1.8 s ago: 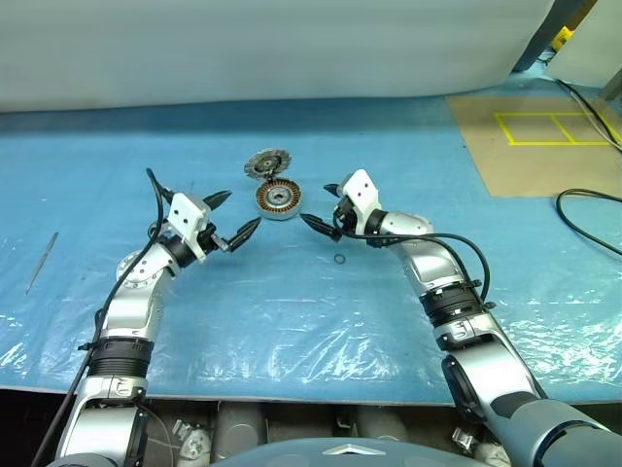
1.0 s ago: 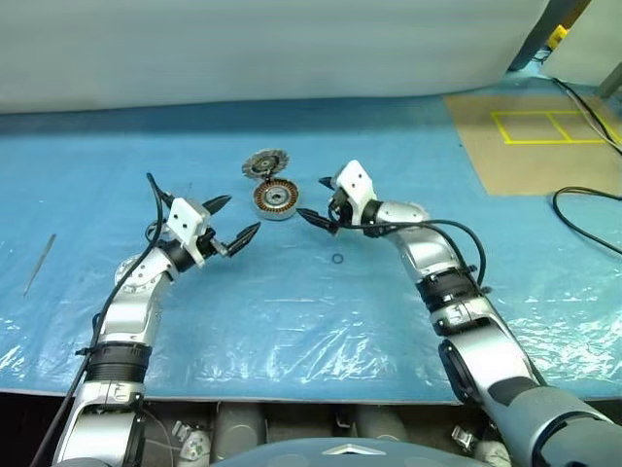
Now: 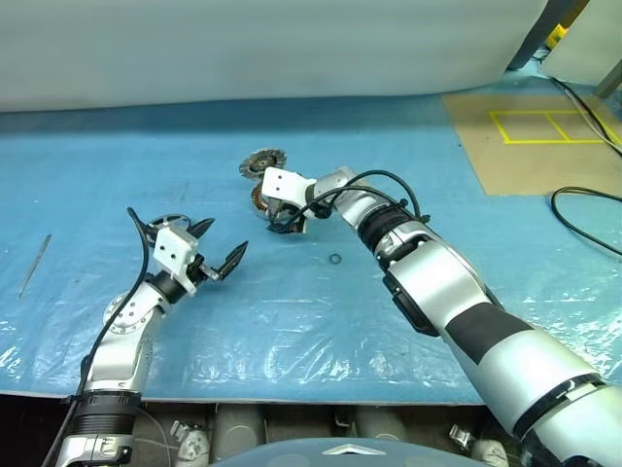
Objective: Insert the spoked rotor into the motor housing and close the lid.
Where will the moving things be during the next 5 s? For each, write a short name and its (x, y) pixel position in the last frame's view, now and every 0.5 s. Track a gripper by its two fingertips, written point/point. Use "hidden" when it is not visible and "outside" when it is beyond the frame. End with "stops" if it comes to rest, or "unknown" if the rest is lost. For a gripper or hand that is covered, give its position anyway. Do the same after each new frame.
motor housing with copper coils: (274, 198) (277, 200) (273, 220) (270, 244) (268, 259) stops
round metal lid: (263, 163) (267, 165) (261, 187) (258, 211) (255, 229) (250, 238) stops
small black ring: (335, 259) (337, 259) (335, 260) (334, 261) hidden (335, 263) (335, 262) (334, 262) (334, 262) (335, 262) (318, 253)
left gripper: (215, 219)/(248, 241) (214, 217)/(248, 240) (214, 232)/(247, 256) (220, 243)/(252, 269) (235, 240)/(264, 269) (231, 247)/(259, 278) (218, 263)/(248, 295) (218, 264)/(251, 295) (220, 260)/(252, 291) stops
right gripper: (272, 199)/(267, 227) (273, 202)/(270, 222) (272, 219)/(271, 238) (272, 241)/(272, 260) (273, 237)/(268, 264) (293, 218)/(280, 249) (326, 232)/(312, 260) (336, 246)/(324, 276) (335, 249)/(324, 279) (335, 256)/(330, 271) (319, 248)/(315, 258)

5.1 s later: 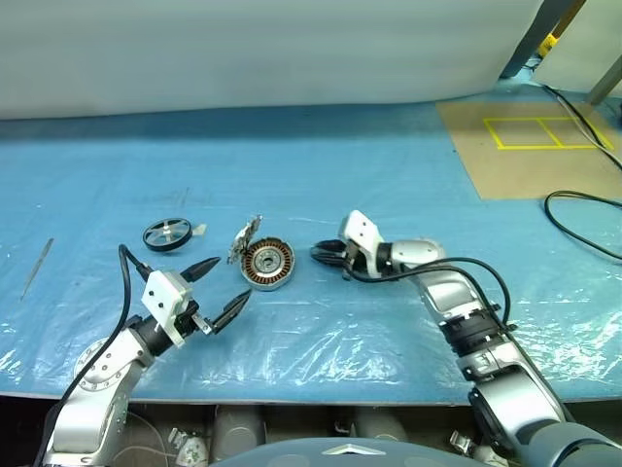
small black ring: (314, 251) (267, 257) stops
right gripper: (315, 246)/(311, 255) (268, 253)/(265, 261) stops

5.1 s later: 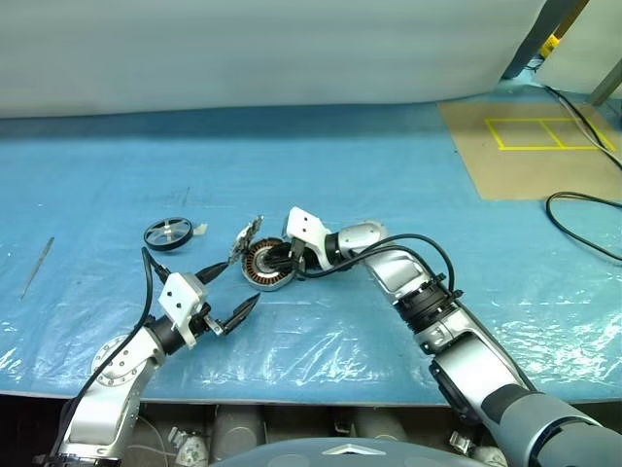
left gripper: (229, 262)/(259, 293) (230, 262)/(260, 294) (230, 262)/(260, 293) (230, 262)/(260, 293) (230, 262)/(260, 293) (230, 263)/(260, 294) (230, 264)/(260, 295) (219, 260)/(249, 290) (177, 253)/(197, 279) (157, 202)/(168, 226) (169, 200)/(174, 224)
right gripper: (266, 257)/(263, 265) (266, 257)/(263, 265) (266, 258)/(263, 266) (266, 258)/(263, 266) (265, 254)/(261, 269) (264, 259)/(261, 269) (263, 263)/(261, 269) (266, 258)/(265, 262) (283, 258)/(282, 262) (290, 261)/(290, 265) (306, 261)/(306, 264)

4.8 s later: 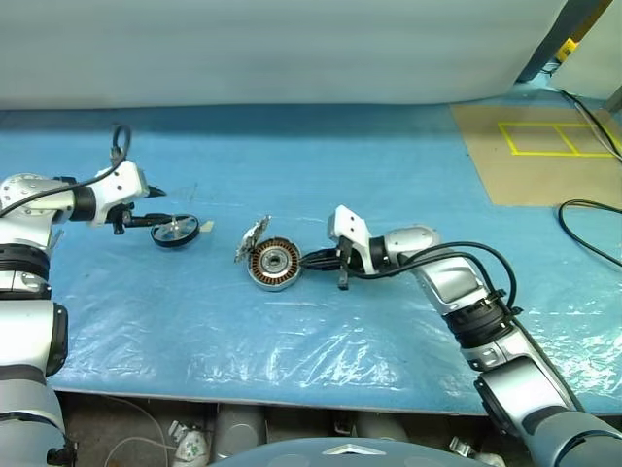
round metal lid: (252, 237) (258, 235) (260, 235) (260, 234) (260, 234) (260, 234) (260, 234) (260, 234) (260, 234) (264, 230) (266, 227)
spoked rotor: (175, 231) (181, 226) (182, 228) (183, 229) (167, 247) (175, 256) (181, 260) (182, 261) (198, 271) (240, 279) (266, 282)
left gripper: (166, 194)/(174, 219) (172, 209)/(173, 233) (178, 217)/(182, 236) (178, 220)/(182, 236) (162, 238)/(164, 252) (170, 247)/(171, 261) (178, 248)/(179, 270) (181, 247)/(183, 272) (195, 261)/(197, 279) (234, 271)/(237, 287) (259, 275)/(264, 290)
right gripper: (299, 260)/(299, 264) (315, 262)/(315, 266) (313, 259)/(313, 263) (312, 256)/(312, 260) (308, 253)/(308, 256) (305, 251)/(305, 255) (304, 252)/(304, 255) (304, 252)/(304, 256) (306, 249)/(306, 252) (309, 245)/(309, 248) (311, 246)/(311, 249)

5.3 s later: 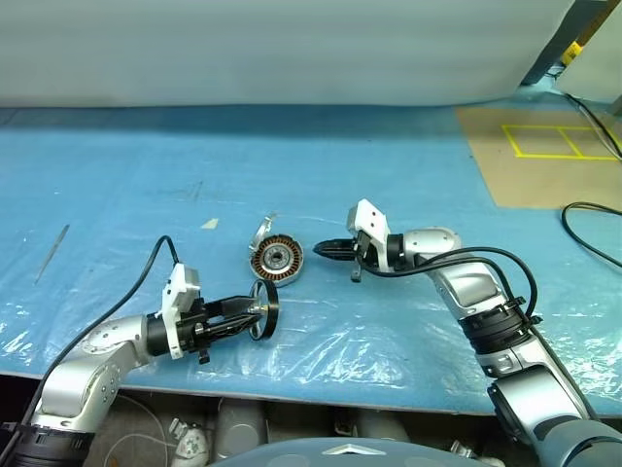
round metal lid: (262, 232) (264, 225) (258, 218) (257, 220) (252, 227) (258, 228) stops
spoked rotor: (263, 309) (276, 264) (265, 246) (260, 246) (257, 256) (264, 256) (272, 258) stops
left gripper: (257, 302)/(260, 316) (269, 259)/(273, 271) (258, 241)/(266, 252) (253, 242)/(261, 254) (249, 250)/(256, 264) (251, 247)/(262, 265) (245, 243)/(263, 271) (241, 269)/(244, 272) (248, 260)/(251, 264) (255, 252)/(258, 256) (258, 239)/(260, 242)
right gripper: (313, 248)/(313, 251) (314, 253)/(314, 256) (312, 254)/(312, 258) (305, 256)/(305, 260) (304, 258)/(304, 262) (304, 257)/(304, 261) (301, 254)/(301, 258) (293, 245)/(293, 249) stops

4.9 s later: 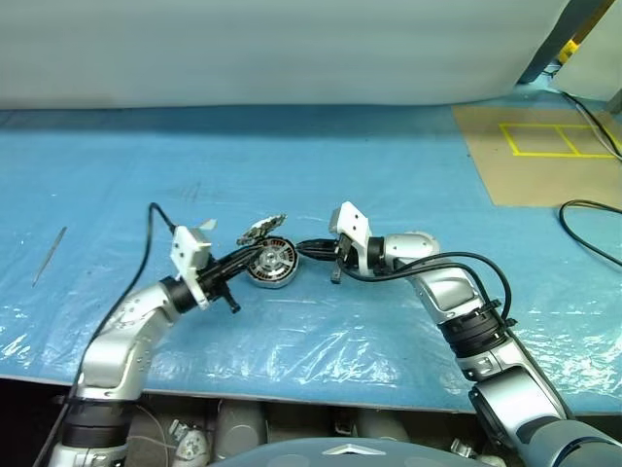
round metal lid: (261, 229) (263, 229) (263, 240) (268, 258) (263, 259) (263, 259) (267, 259) stops
left gripper: (260, 245)/(263, 249) (246, 213)/(249, 216) (259, 228)/(261, 232) (256, 268)/(258, 271) (226, 282)/(228, 285) (224, 270)/(225, 272) (224, 263)/(225, 267) (230, 256)/(232, 260) (244, 254)/(246, 258) (258, 255)/(260, 259) (265, 256)/(267, 259)
right gripper: (295, 245)/(295, 249) (301, 248)/(301, 252) (290, 245)/(288, 251) (264, 235)/(260, 245) (264, 237)/(254, 275) (257, 239)/(249, 271) (259, 237)/(254, 270) (259, 239)/(253, 271) (259, 240)/(253, 272) (260, 240)/(253, 272) (260, 241)/(252, 279)

